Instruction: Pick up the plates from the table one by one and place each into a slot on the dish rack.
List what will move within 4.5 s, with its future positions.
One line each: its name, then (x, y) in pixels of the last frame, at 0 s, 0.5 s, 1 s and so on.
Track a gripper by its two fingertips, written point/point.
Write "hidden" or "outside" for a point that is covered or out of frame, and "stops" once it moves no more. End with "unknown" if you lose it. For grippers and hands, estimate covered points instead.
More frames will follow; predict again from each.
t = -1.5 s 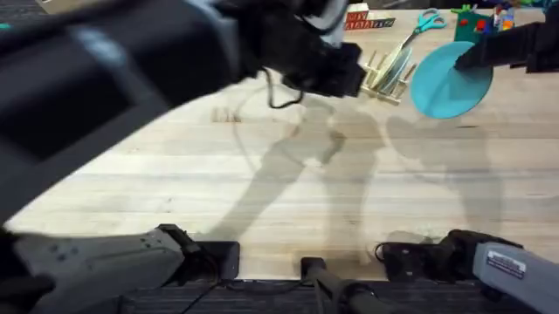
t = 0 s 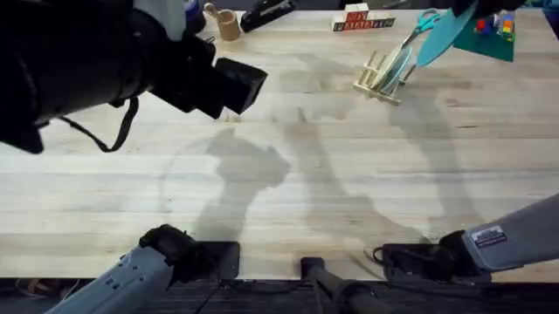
teal plate: (448, 31) (448, 37) (445, 45) (429, 54) (413, 64) (410, 68) (408, 72) stops
robot's right gripper: (467, 11)/(467, 11) (479, 12)/(479, 12) (457, 34)/(457, 34) (439, 39)/(439, 39) (431, 44)/(431, 44) (424, 54)/(424, 54) (421, 53)/(427, 54) (423, 57)/(429, 58) (444, 1)/(498, 18) outside

